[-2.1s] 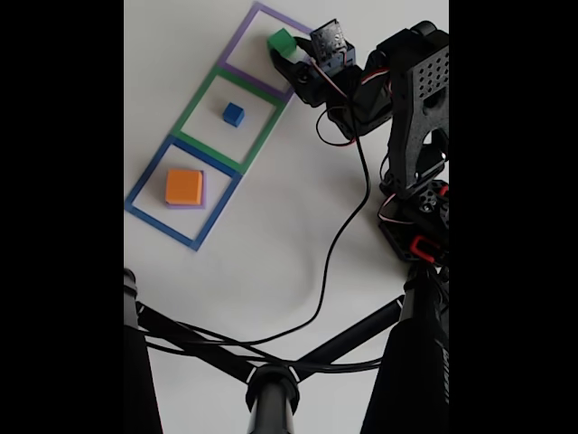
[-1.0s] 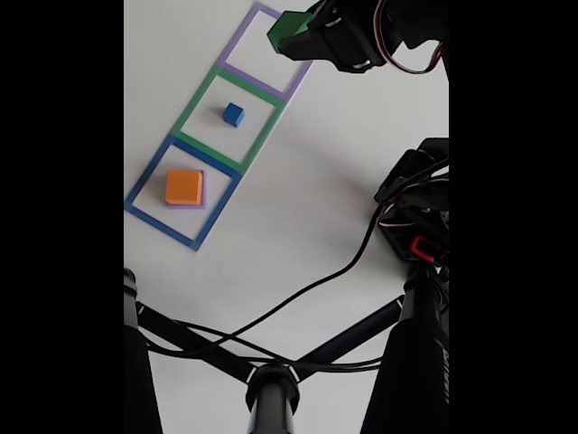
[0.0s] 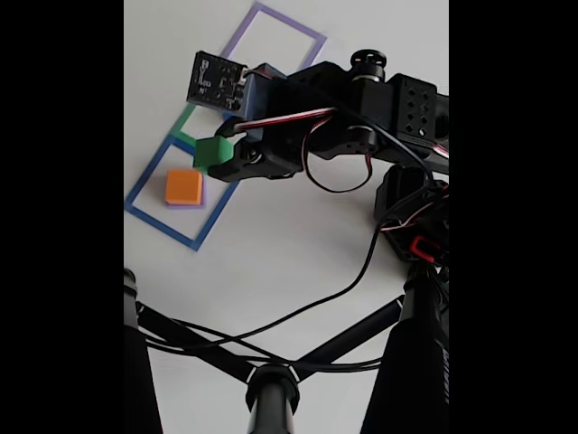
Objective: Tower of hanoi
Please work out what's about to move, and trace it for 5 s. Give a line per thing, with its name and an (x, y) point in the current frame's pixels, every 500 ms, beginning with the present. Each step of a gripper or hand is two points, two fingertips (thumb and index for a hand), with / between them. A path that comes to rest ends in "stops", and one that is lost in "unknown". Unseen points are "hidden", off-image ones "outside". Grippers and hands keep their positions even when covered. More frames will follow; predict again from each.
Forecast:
green block: (213, 155) (180, 178) stops
black robot gripper: (209, 171)/(217, 136) (177, 193)/(182, 164) (172, 197)/(179, 166) (175, 199)/(182, 169) (179, 205)/(185, 166) (175, 197)/(182, 156) (203, 145)/(207, 119) (261, 90)/(265, 75) (275, 91)/(290, 66) (256, 116)/(280, 80) (239, 132)/(266, 93)

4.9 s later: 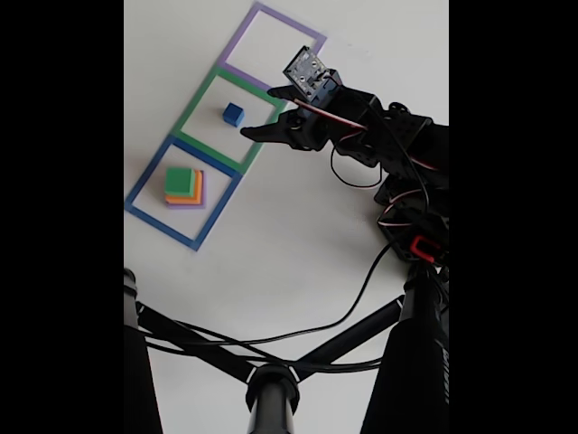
small blue cube: (234, 115) (234, 115) (234, 115) (234, 114) (233, 109) (232, 90) (252, 80) (271, 97) (243, 131) (196, 158) (179, 168)
black robot gripper: (241, 131)/(268, 92) (232, 136)/(256, 96) (222, 136)/(244, 99) (222, 128)/(239, 101) (225, 117)/(237, 99) (222, 99)/(236, 78) (240, 94)/(255, 66) (259, 112)/(272, 80) (233, 147)/(241, 114) (189, 171)/(194, 142) (172, 181)/(177, 155)

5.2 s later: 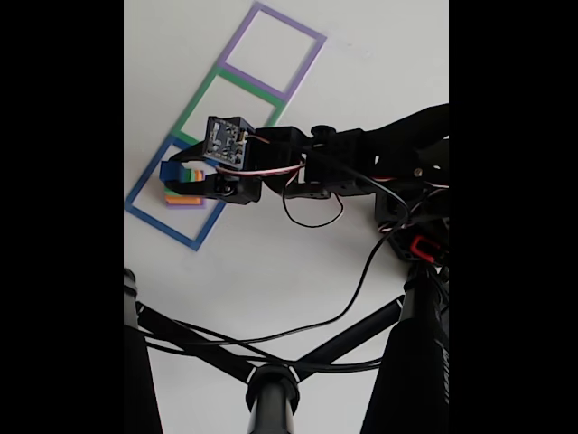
black robot gripper: (165, 184)/(170, 160) (167, 190)/(173, 158) (169, 195)/(175, 156) (171, 201)/(178, 155) (189, 141)/(194, 114) (211, 97)/(215, 83) (238, 76)/(245, 66) (271, 88)/(277, 82) (303, 121)/(307, 118) (313, 148)/(316, 144) (312, 150)/(315, 146)

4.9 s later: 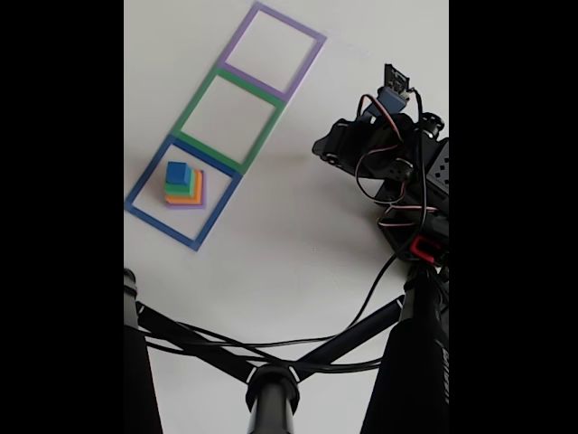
green block: (181, 183) (181, 183) (181, 183) (181, 183) (181, 183) (181, 183) (182, 183) (221, 114) (261, 47) (272, 30) (272, 30)
small blue cube: (179, 175) (179, 175) (179, 175) (179, 175) (179, 175) (179, 175) (180, 175) (219, 103) (258, 31) (270, 14) (270, 14)
orange block: (184, 187) (184, 187) (184, 187) (184, 187) (184, 187) (184, 187) (186, 188) (224, 122) (263, 57) (273, 40) (273, 40)
large purple block: (186, 190) (186, 190) (186, 190) (186, 190) (186, 190) (186, 190) (188, 191) (226, 129) (263, 66) (272, 50) (272, 50)
human hand: outside outside outside outside outside (218, 147)/(148, 165) (214, 181)/(162, 195) (245, 118)/(209, 142) (276, 45)/(255, 80) (259, 14)/(247, 52) outside

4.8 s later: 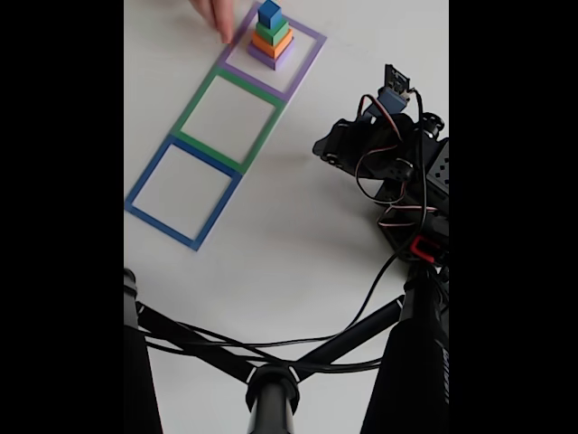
black robot gripper: (312, 150)/(315, 146) (312, 150)/(315, 146) (312, 150)/(315, 146) (312, 153)/(314, 149) (310, 158)/(312, 154) (305, 155)/(306, 150) (249, 71)/(252, 67) (241, 10)/(248, 8) (263, 9)/(284, 0) (273, 23)/(313, 0) (269, 29)/(316, 0)

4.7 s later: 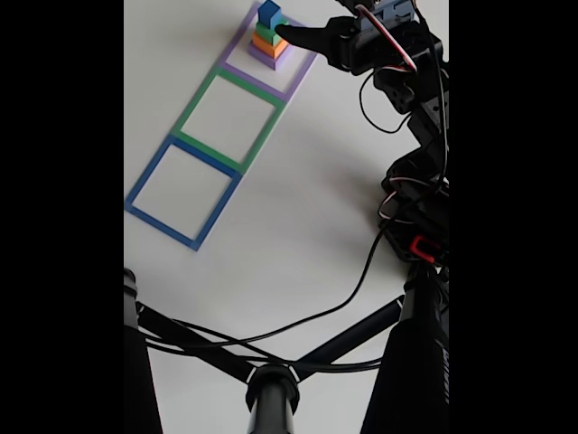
small blue cube: (270, 14) (270, 14) (270, 14) (270, 14) (270, 14) (270, 14) (268, 14) hidden (274, 0) (268, 30) (259, 80)
black robot gripper: (276, 29)/(324, 0) (264, 28)/(311, 0) (252, 28)/(297, 0) (240, 27)/(284, 0) (246, 24)/(282, 2) (253, 20)/(280, 4) (255, 19)/(277, 4) (251, 7)/(271, 1) (256, 8)/(277, 0) (256, 42)/(276, 24) (247, 90)/(266, 64)

